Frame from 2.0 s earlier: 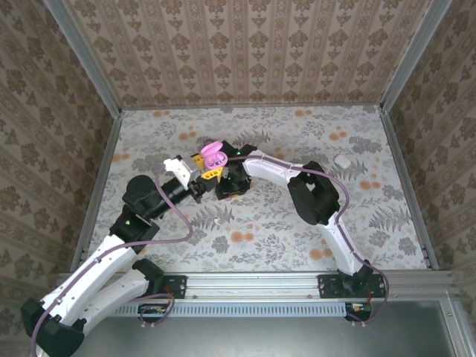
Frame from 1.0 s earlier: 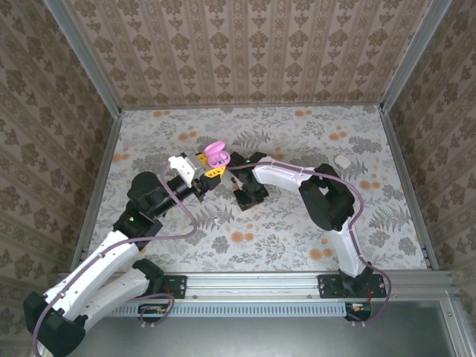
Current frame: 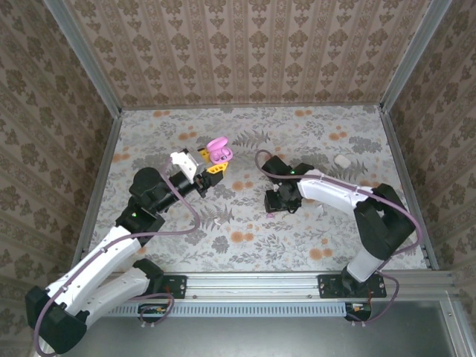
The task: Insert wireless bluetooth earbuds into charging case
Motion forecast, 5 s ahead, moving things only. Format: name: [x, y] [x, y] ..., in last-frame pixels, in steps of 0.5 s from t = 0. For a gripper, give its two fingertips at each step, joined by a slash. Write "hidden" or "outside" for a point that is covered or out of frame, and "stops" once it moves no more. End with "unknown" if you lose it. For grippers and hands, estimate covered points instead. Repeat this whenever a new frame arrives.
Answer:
robot's right gripper: [269, 208]/[280, 206] [261, 206]/[271, 205] [258, 210]/[266, 209] [255, 215]/[263, 213] [262, 206]/[271, 205] [266, 212]/[274, 213] [264, 214]/[272, 215] stops

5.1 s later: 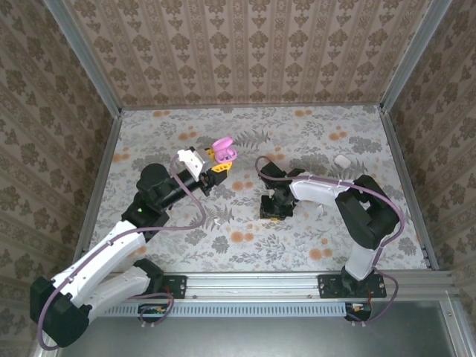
pink charging case: [225, 150] [225, 150] [225, 150] [225, 150] [226, 151] [232, 155] [240, 162] [239, 163] [229, 157] stops
robot's left gripper: [222, 152]/[229, 160] [222, 152]/[229, 159] [222, 152]/[229, 159] [222, 152]/[229, 160] [224, 152]/[231, 160] [229, 156]/[235, 164] [237, 164]/[243, 171] [236, 164]/[242, 171] [225, 159]/[232, 166] stops
robot's right gripper: [263, 217]/[269, 218] [262, 216]/[268, 217] [262, 216]/[269, 216] [263, 216]/[269, 216] [263, 210]/[269, 210] [268, 201]/[273, 200] [268, 181]/[274, 180] [270, 188]/[277, 187] [268, 196]/[276, 195] [266, 200]/[272, 200] [277, 211]/[285, 209]

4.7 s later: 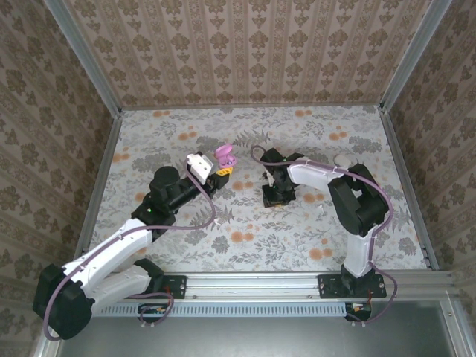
pink charging case: [225, 156] [226, 156] [226, 156] [226, 157] [226, 157] [226, 157] [226, 157] [227, 158] [235, 165] [248, 173] [249, 174]
robot's left gripper: [222, 158]/[230, 165] [223, 159]/[230, 165] [223, 160]/[230, 167] [223, 160]/[230, 167] [223, 160]/[230, 167] [223, 160]/[230, 167] [223, 160]/[230, 167] [223, 160]/[230, 167] [231, 168]/[237, 176] [245, 174]/[249, 182] [249, 176]/[253, 184]
robot's right gripper: [267, 206]/[274, 205] [281, 206]/[289, 204] [278, 209]/[288, 210] [275, 207]/[283, 210] [274, 209]/[282, 212] [273, 211]/[280, 213] [271, 209]/[277, 210] [272, 207]/[277, 208] [268, 193]/[273, 193] [261, 180]/[265, 179] [252, 179]/[256, 177]

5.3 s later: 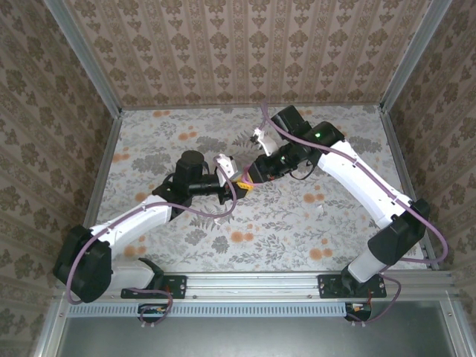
pink charging case: [249, 174] [250, 174] [250, 173] [251, 172] [251, 171] [251, 170] [251, 167] [251, 165] [251, 163] [251, 164] [251, 167]
robot's left gripper: [250, 176]/[253, 184] [251, 175]/[254, 183] [251, 174]/[254, 183] [251, 173]/[254, 181] [251, 173]/[254, 180] [251, 171]/[254, 179] [251, 168]/[255, 176] [251, 166]/[254, 174] [250, 164]/[254, 172] [249, 165]/[253, 173] [250, 169]/[254, 177]
robot's right gripper: [248, 178]/[253, 176] [246, 180]/[251, 178] [247, 177]/[251, 176] [245, 173]/[250, 172] [245, 173]/[251, 171] [243, 171]/[250, 169] [243, 168]/[252, 166] [246, 166]/[254, 166] [253, 159]/[257, 159] [276, 139]/[283, 143] [257, 142]/[264, 148]

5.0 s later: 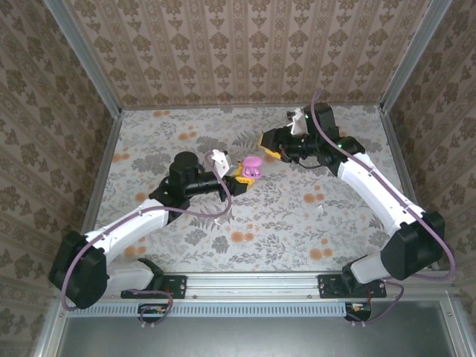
pink charging case: [251, 167] [251, 165] [251, 166] [249, 160] [247, 153] [247, 153] [253, 152] [261, 160] [263, 172] [257, 171] [256, 172]
robot's left gripper: [250, 169]/[254, 177] [249, 167]/[253, 175] [248, 164]/[252, 171] [247, 155]/[252, 162] [246, 151]/[251, 158] [246, 151]/[251, 158] [244, 149]/[254, 164] [222, 147]/[239, 162] [205, 148]/[226, 158] [189, 147]/[214, 156] [188, 147]/[213, 156]
robot's right gripper: [258, 142]/[265, 148] [252, 149]/[259, 155] [254, 157]/[261, 162] [250, 152]/[256, 160] [249, 148]/[251, 156] [249, 150]/[251, 156] [251, 151]/[253, 155] [267, 153]/[270, 156] [263, 169]/[267, 173] [257, 166]/[260, 170] [257, 167]/[264, 172]

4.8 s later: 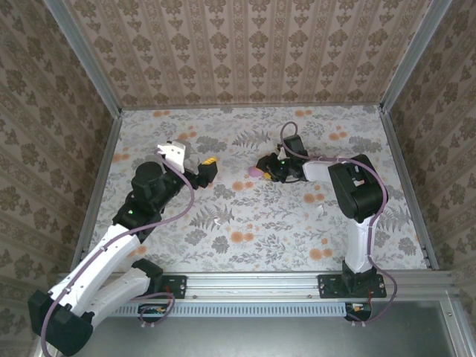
white charging case: [342, 161] [342, 161] [342, 161] hidden [342, 161] [342, 161] [340, 163] [336, 166] [332, 170] [299, 186] hidden
robot's left gripper: [188, 147]/[213, 156] [187, 147]/[212, 155] [188, 149]/[213, 156] [190, 150]/[215, 156] [196, 149]/[220, 155] [221, 157]/[241, 164] [234, 164]/[253, 172] [234, 164]/[253, 172] [233, 163]/[253, 171] [210, 159]/[233, 163] [171, 160]/[195, 155]
robot's right gripper: [256, 166]/[262, 171] [258, 167]/[265, 173] [282, 155]/[293, 161] [338, 147]/[349, 156] [336, 139]/[346, 148] [337, 140]/[348, 147] [335, 149]/[346, 156] [329, 160]/[342, 164] [328, 164]/[339, 166] [299, 179]/[310, 177] [261, 215]/[271, 209]

